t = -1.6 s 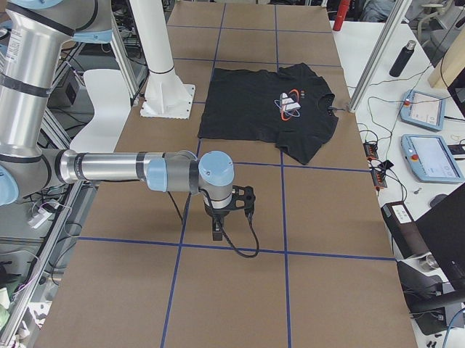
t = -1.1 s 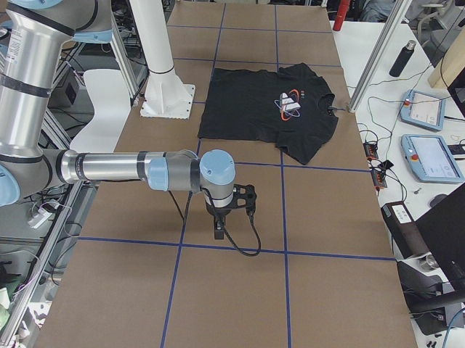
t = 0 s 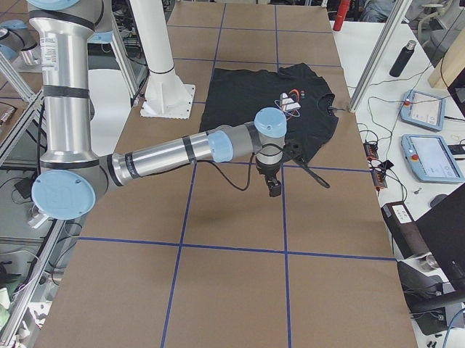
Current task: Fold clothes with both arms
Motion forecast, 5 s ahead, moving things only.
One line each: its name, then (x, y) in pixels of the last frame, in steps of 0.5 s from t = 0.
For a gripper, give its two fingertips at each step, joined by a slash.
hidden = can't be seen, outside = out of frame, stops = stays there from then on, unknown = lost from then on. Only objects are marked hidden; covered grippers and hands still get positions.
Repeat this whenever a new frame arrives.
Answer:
robot's left gripper: outside outside (288, 8)/(283, 14) (288, 13)/(283, 18) stops
robot's right gripper: (264, 173)/(274, 193) (292, 152)/(302, 171) (310, 141)/(317, 159) (312, 146)/(316, 163) (308, 150)/(312, 165) (307, 152)/(311, 166) (306, 154)/(309, 166) (306, 157)/(308, 162) (306, 160)/(306, 160) (309, 144)/(309, 145) (311, 118)/(311, 118)

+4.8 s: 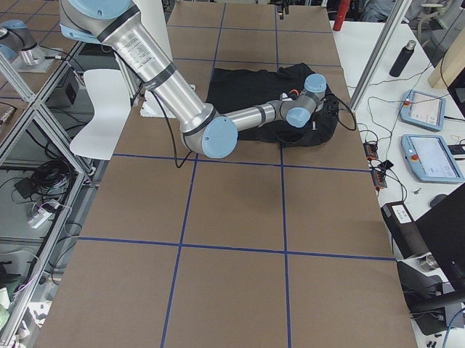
robot's left gripper: (287, 15)/(282, 20) (287, 16)/(282, 20) (287, 16)/(281, 21) (288, 17)/(283, 22) (297, 26)/(294, 32) (302, 41)/(302, 48) (305, 52)/(305, 59) (304, 58)/(305, 65) (303, 62)/(304, 68) stops
robot's right gripper: (311, 128)/(311, 128) (310, 111)/(310, 111) (309, 111)/(309, 111) (309, 102)/(309, 110) (311, 95)/(312, 107) (312, 108)/(316, 121) (308, 130)/(314, 145) stops

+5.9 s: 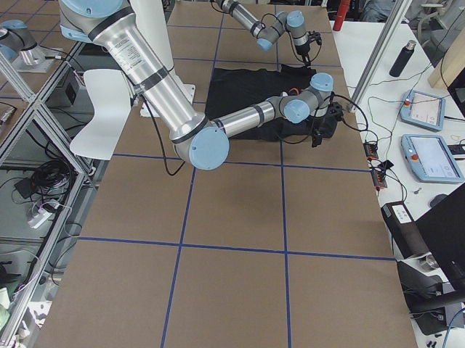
robot's left gripper: (308, 70)/(308, 71) (305, 83)/(306, 83) (306, 84)/(307, 85) (298, 75)/(300, 81) (274, 59)/(274, 64) (249, 57)/(248, 62) (228, 62)/(228, 67) (218, 66)/(217, 70) (216, 69)/(215, 72) stops
robot's right gripper: (308, 131)/(313, 146) (307, 132)/(313, 147) (307, 132)/(313, 147) (303, 124)/(307, 139) (274, 116)/(275, 131) (235, 118)/(235, 133) (219, 119)/(217, 134) stops

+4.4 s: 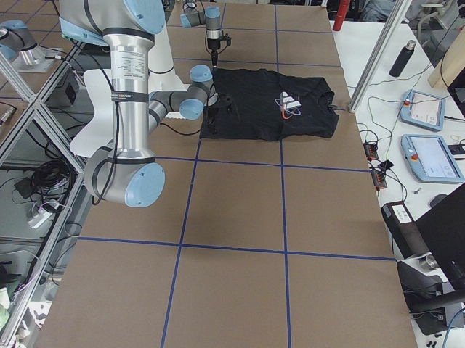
robot's right gripper: (216, 118)/(215, 133) (216, 118)/(215, 133) (216, 118)/(215, 133) (212, 119)/(210, 133) (204, 124)/(201, 138) (203, 129)/(201, 139) (202, 133)/(201, 137) stops

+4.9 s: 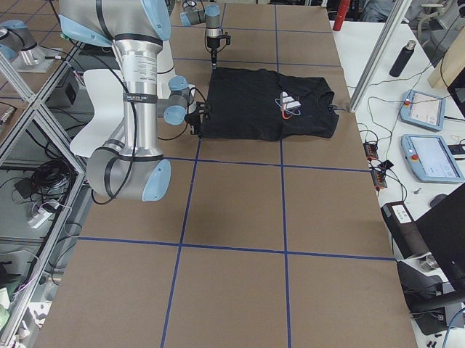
black printed t-shirt: (267, 106) (258, 102) (249, 99) (252, 99) (258, 100) (266, 101) (271, 100) (276, 99) (280, 100) stops
robot's left gripper: (215, 70)/(215, 70) (212, 67)/(211, 67) (198, 53)/(198, 53) (199, 48)/(199, 48) (226, 54)/(226, 55) (254, 46)/(254, 46) (270, 39)/(270, 39) (286, 41)/(286, 42) (297, 54)/(297, 54) (298, 62)/(298, 62) (298, 63)/(298, 63)
robot's right gripper: (201, 136)/(201, 136) (200, 129)/(200, 129) (189, 117)/(189, 117) (185, 108)/(185, 108) (213, 109)/(213, 110) (245, 104)/(245, 105) (265, 96)/(265, 96) (284, 95)/(284, 95) (299, 105)/(298, 105) (303, 116)/(303, 116) (304, 121)/(304, 121)

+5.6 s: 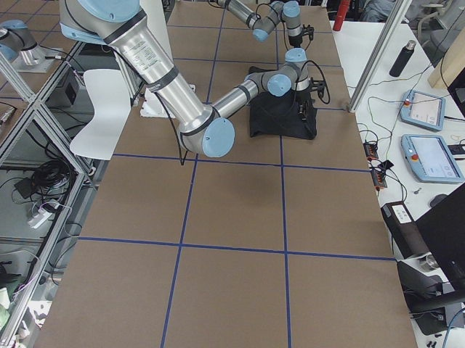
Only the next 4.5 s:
black printed t-shirt: (282, 103) (282, 103) (282, 103) (282, 103) (282, 103) (282, 103) (280, 102) (278, 99) (285, 92) (294, 85)
robot's left gripper: (299, 59)/(298, 64) (289, 51)/(286, 59) (274, 54)/(271, 59) (259, 65)/(256, 69) (253, 70)/(251, 74) (250, 70)/(250, 72) (249, 70)/(249, 70) (251, 64)/(251, 64) (269, 53)/(269, 54) (300, 52)/(300, 52)
robot's right gripper: (306, 117)/(305, 122) (303, 109)/(302, 122) (297, 109)/(296, 122) (295, 108)/(295, 121) (294, 108)/(293, 121) (294, 107)/(293, 121) (293, 107)/(293, 121) (291, 104)/(290, 118) (288, 103)/(288, 117) (287, 102)/(287, 115)

